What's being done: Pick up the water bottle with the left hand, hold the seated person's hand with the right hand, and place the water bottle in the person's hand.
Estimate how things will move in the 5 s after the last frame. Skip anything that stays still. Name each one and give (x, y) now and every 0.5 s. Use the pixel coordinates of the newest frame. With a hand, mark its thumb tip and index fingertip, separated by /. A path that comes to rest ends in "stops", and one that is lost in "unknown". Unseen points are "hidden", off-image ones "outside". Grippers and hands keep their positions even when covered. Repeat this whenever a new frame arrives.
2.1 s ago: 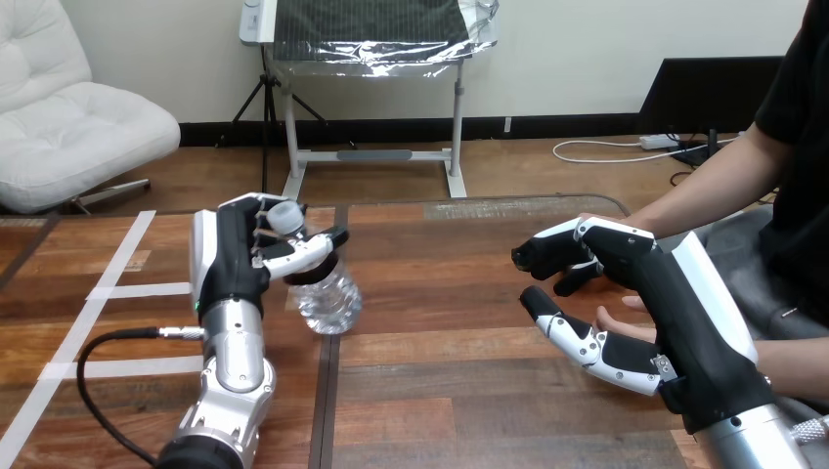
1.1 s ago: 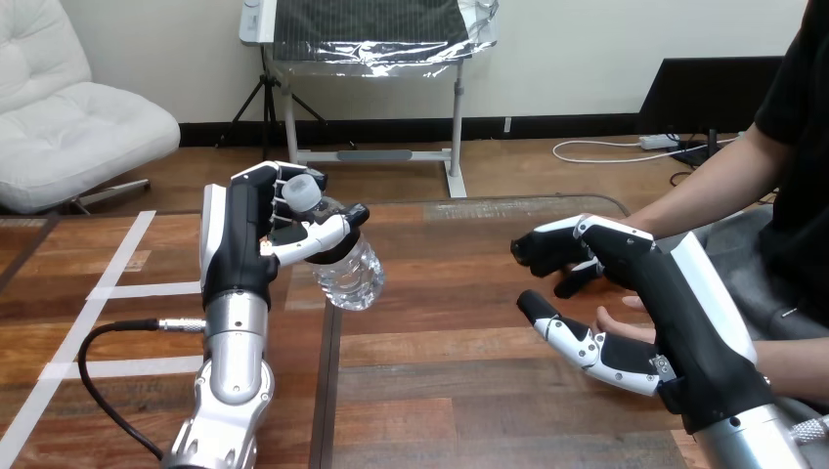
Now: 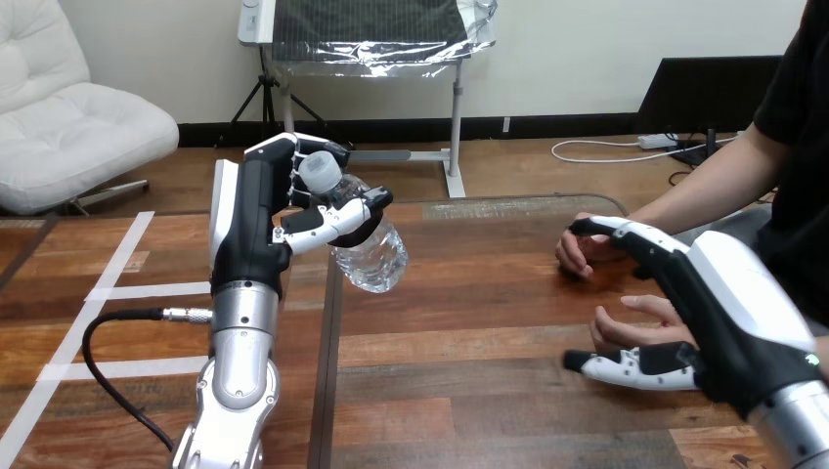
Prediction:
right robot hand: (565, 359)/(570, 227) (610, 370)/(609, 241) (655, 381)/(649, 255) (688, 398)/(674, 278) (715, 413)/(700, 298) (735, 428)/(718, 317) (742, 436)/(724, 330) (746, 433)/(730, 330) (750, 427)/(736, 328) (756, 416)/(742, 327) (757, 405)/(743, 323)

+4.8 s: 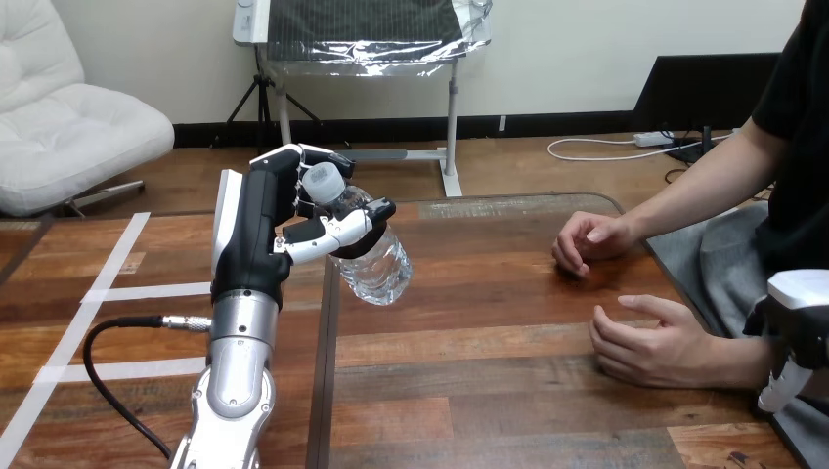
clear plastic water bottle: (364, 240) (362, 239) (354, 239) (353, 240) stops
left robot hand: (394, 206)/(352, 168) (391, 205)/(350, 168) (384, 204)/(343, 166) (382, 204)/(341, 168) (381, 205)/(339, 169) stops
right robot hand: (759, 409)/(746, 326) (755, 402)/(740, 322) (752, 399)/(735, 323) (748, 394)/(733, 323) (743, 389)/(730, 319) (733, 383)/(725, 313) (733, 382)/(724, 311) (732, 382)/(724, 308) (731, 380)/(724, 307) (730, 379)/(724, 306) (723, 377)/(720, 306)
human hand on the right: (618, 299)/(596, 307) (620, 299)/(598, 307) (618, 296)/(597, 304) (615, 294)/(595, 302) (611, 293)/(591, 300) (604, 293)/(587, 299) (605, 291)/(589, 297) (608, 286)/(593, 293) stops

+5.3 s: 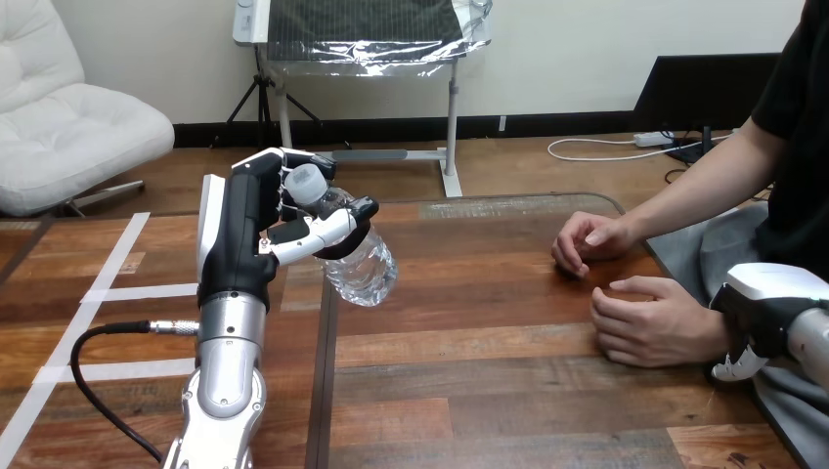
clear plastic water bottle: (347, 241) (347, 241) (348, 241) (349, 241) (350, 241) (352, 243) (354, 244) (355, 245) (356, 246) (361, 249) (390, 242)
left robot hand: (376, 205)/(334, 170) (376, 205)/(334, 170) (376, 205)/(335, 170) (377, 205)/(336, 170) (379, 205)/(337, 170) (380, 206)/(339, 171) (382, 206)/(340, 172) (384, 207)/(342, 173) (385, 209)/(343, 174) (389, 210)/(348, 176) (418, 205)/(376, 168)
right robot hand: (712, 374)/(711, 307) (709, 375)/(712, 307) (706, 376)/(711, 307) (705, 377)/(710, 307) (705, 378)/(713, 305) (705, 379)/(716, 304) (706, 380)/(718, 304) (707, 381)/(719, 304) (706, 381)/(719, 303) (700, 374)/(712, 294) (683, 363)/(696, 277)
human hand on the right: (610, 285)/(595, 290) (612, 287)/(598, 292) (613, 287)/(600, 292) (614, 285)/(600, 290) (616, 283)/(599, 287) (618, 281)/(599, 286) (619, 281)/(602, 285) (619, 279)/(602, 284) (618, 279)/(597, 285) (614, 271)/(578, 280) (593, 260)/(551, 272)

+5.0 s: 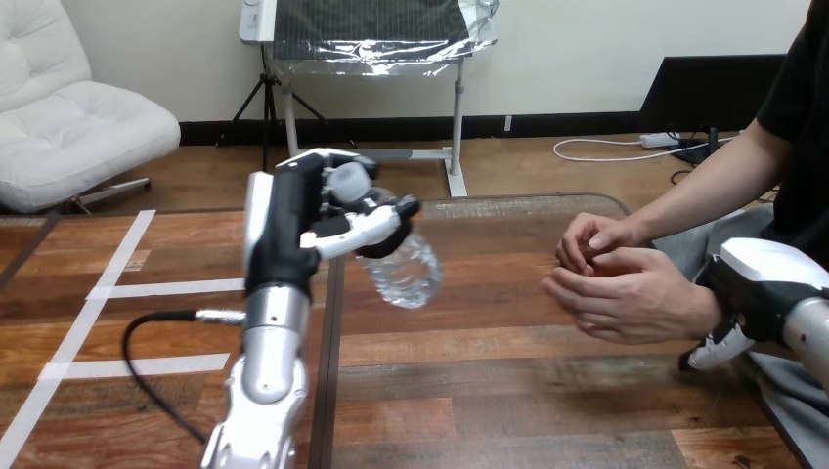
clear plastic water bottle: (390, 242) (431, 231) (471, 220) (489, 219) (507, 217) (515, 215) (519, 214) (527, 215) (533, 217) (538, 221) (543, 225)
left robot hand: (418, 205)/(376, 168) (463, 194)/(422, 155) (508, 184)/(468, 143) (530, 184)/(490, 142) (553, 184)/(513, 141) (563, 182)/(523, 140) (567, 179)/(526, 138) (575, 180)/(534, 139) (581, 182)/(541, 141) (589, 196)/(551, 144) (600, 218)/(566, 148)
right robot hand: (683, 363)/(696, 277) (664, 355)/(675, 268) (646, 347)/(654, 259) (633, 344)/(641, 254) (620, 341)/(627, 248) (616, 336)/(623, 243) (618, 335)/(625, 241) (623, 337)/(630, 242) (627, 338)/(633, 243) (637, 342)/(636, 245) (653, 349)/(640, 247)
human hand on the right: (593, 260)/(551, 272) (566, 249)/(525, 284) (539, 237)/(499, 295) (541, 227)/(487, 283) (543, 218)/(475, 271) (544, 212)/(476, 256) (546, 210)/(484, 247) (555, 211)/(493, 246) (562, 212)/(500, 248) (566, 216)/(504, 252) (571, 223)/(509, 258)

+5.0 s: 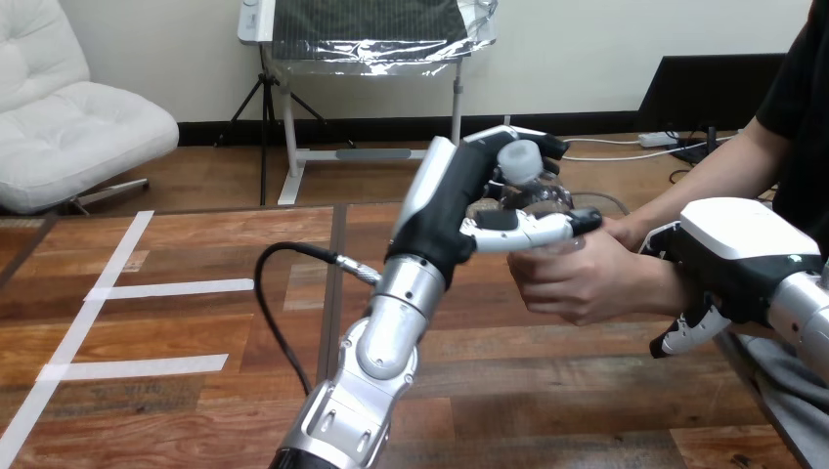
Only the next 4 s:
clear plastic water bottle: (543, 225) (554, 233) (563, 242) (567, 258) (581, 277) (596, 288) (607, 293) (612, 293) (618, 293)
left robot hand: (600, 218)/(566, 148) (613, 203)/(554, 115) (623, 189)/(542, 89) (620, 185)/(538, 87) (619, 184)/(538, 86) (613, 184)/(533, 83) (589, 185)/(516, 84) (502, 192)/(455, 103) (405, 207)/(391, 119)
right robot hand: (653, 349)/(640, 247) (654, 352)/(631, 242) (654, 355)/(623, 239) (654, 355)/(623, 241) (653, 353)/(622, 239) (640, 344)/(615, 227) (611, 328)/(599, 210) (564, 293)/(567, 190) (549, 246)/(556, 159)
human hand on the right: (571, 223)/(509, 258) (582, 226)/(517, 258) (592, 231)/(524, 261) (598, 249)/(534, 279) (611, 266)/(550, 292) (627, 278)/(566, 301) (640, 285)/(577, 309) (645, 286)/(581, 312) (650, 286)/(588, 314)

